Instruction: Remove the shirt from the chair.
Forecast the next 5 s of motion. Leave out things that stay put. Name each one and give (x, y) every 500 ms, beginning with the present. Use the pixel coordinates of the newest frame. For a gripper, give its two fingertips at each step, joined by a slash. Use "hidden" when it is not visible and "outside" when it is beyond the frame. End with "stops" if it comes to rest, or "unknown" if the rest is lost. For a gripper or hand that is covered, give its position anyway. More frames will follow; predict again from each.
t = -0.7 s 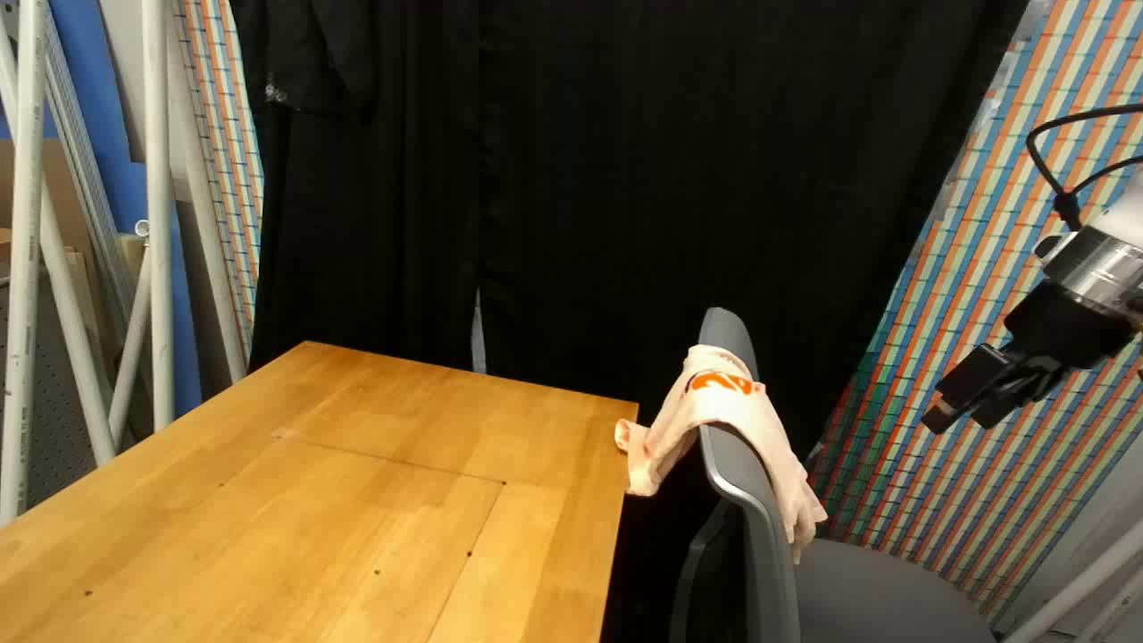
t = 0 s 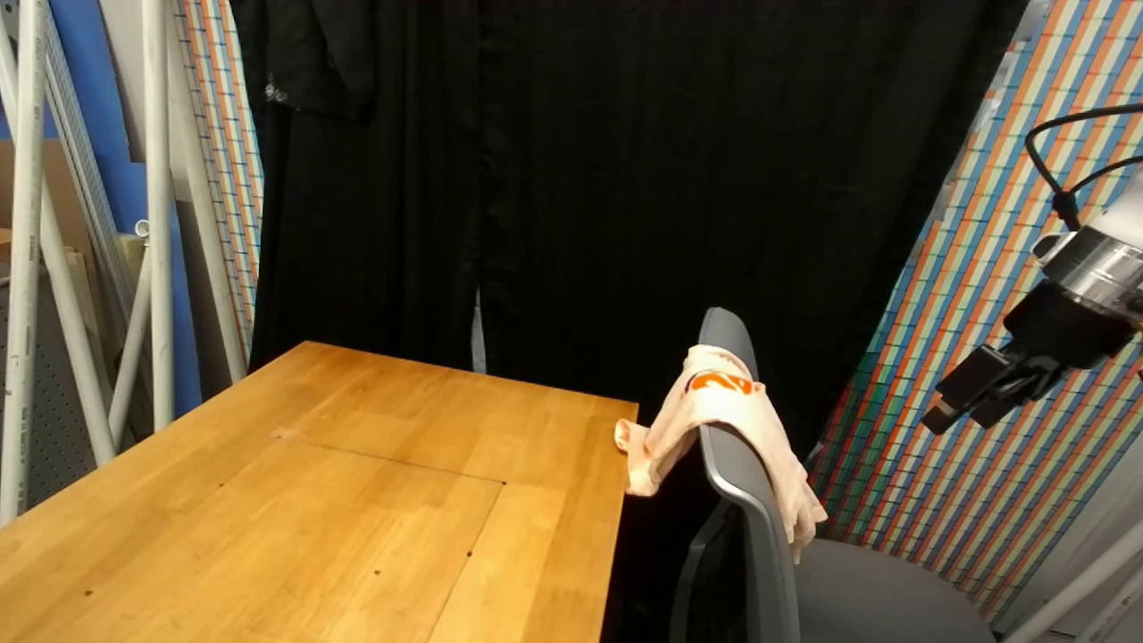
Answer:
gripper: (978, 421)/(933, 427) (917, 370)/(889, 392) (816, 361)/(813, 396) (747, 416)/(756, 454) (744, 429)/(751, 444) (739, 431)/(743, 439) (744, 437)/(748, 447) (745, 418)/(747, 430) (748, 381)/(747, 392) (744, 376)/(742, 398) (749, 385)/(747, 401)

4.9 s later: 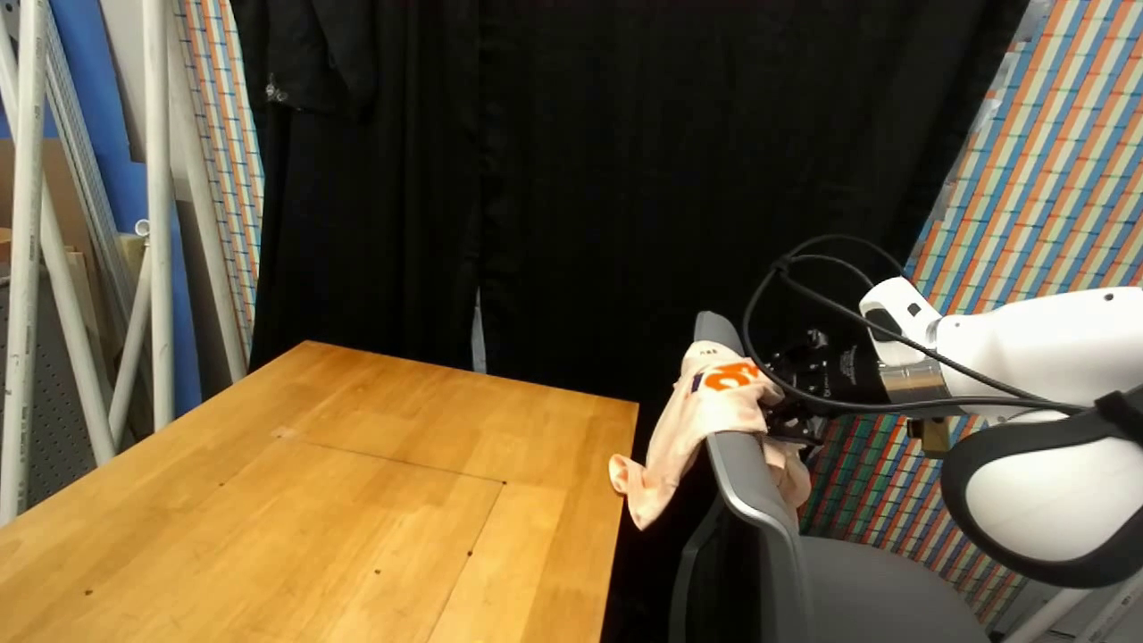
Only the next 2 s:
peach shirt with orange print: (707, 425) (702, 385) (658, 404) (525, 558) (454, 627)
gripper: (747, 382)/(745, 404) (734, 325)/(734, 335) (703, 208)/(704, 225) (502, 472)/(509, 494) (438, 508)/(458, 570)

